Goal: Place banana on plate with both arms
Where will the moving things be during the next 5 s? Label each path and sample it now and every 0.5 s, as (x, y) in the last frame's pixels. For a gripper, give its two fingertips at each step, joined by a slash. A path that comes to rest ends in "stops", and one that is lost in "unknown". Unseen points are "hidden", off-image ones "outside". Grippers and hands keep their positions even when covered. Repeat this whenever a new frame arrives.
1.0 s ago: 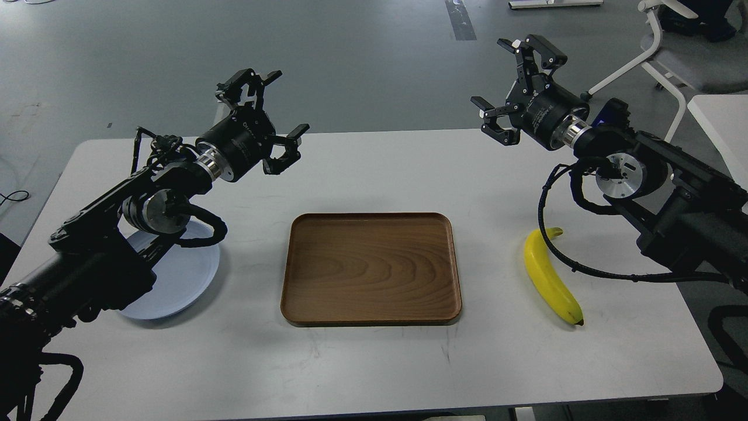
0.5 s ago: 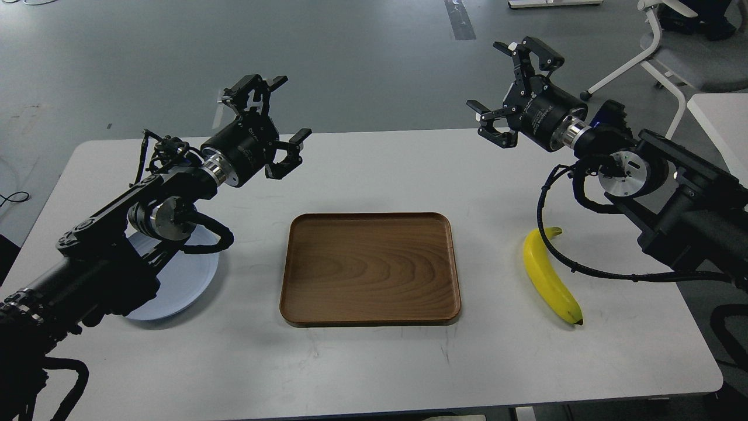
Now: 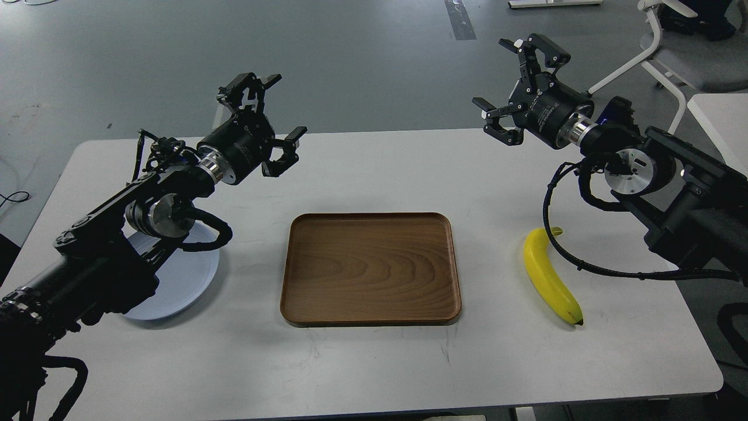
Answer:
light blue plate: (161, 269) (161, 269) (161, 269) (161, 269) (161, 269) (161, 269) (161, 269) (162, 269) (164, 269) (174, 260) (235, 225)
robot's left gripper: (275, 79)/(300, 126) (273, 80)/(297, 127) (272, 78)/(295, 126) (272, 74)/(292, 122) (230, 67)/(208, 87) (171, 188)/(134, 182) (137, 242)/(96, 241) (136, 258)/(95, 258) (130, 262)/(116, 263) (124, 260)/(124, 260) (188, 192)/(188, 192)
robot's right gripper: (505, 44)/(479, 97) (508, 43)/(482, 96) (506, 46)/(481, 99) (508, 49)/(484, 102) (519, 51)/(495, 104) (522, 55)/(498, 108) (525, 61)/(502, 113) (523, 66)/(502, 118) (525, 73)/(504, 124) (525, 79)/(506, 130) (571, 63)/(547, 115)

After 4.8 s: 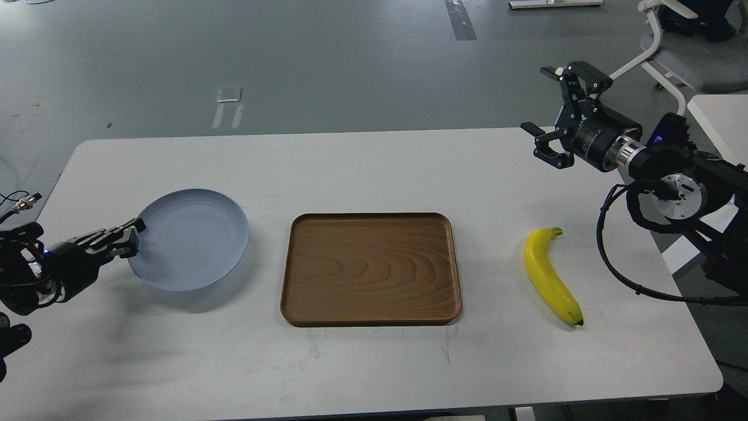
light blue plate: (188, 240) (341, 191) (369, 244) (368, 254) (366, 263) stops
yellow banana: (548, 276) (548, 276) (548, 276) (548, 276) (548, 276) (548, 276) (548, 276) (522, 247) (454, 229) (384, 241) (378, 256)
robot's left gripper: (140, 227)/(140, 227) (306, 167)/(306, 167) (336, 213)/(336, 213) (334, 227)/(332, 227) (346, 215)/(315, 208) (281, 35)/(282, 84) (247, 54)/(254, 103) (249, 64)/(254, 112) (253, 75)/(258, 122) (242, 85)/(247, 131) (237, 81)/(244, 128)
robot's right gripper: (546, 73)/(525, 124) (612, 56)/(584, 110) (631, 66)/(600, 120) (634, 66)/(602, 119) (631, 68)/(600, 121) (563, 209)/(596, 217) (531, 253)/(563, 244) (537, 275)/(537, 275) (455, 228)/(455, 228) (375, 249)/(375, 249) (367, 283)/(385, 246)

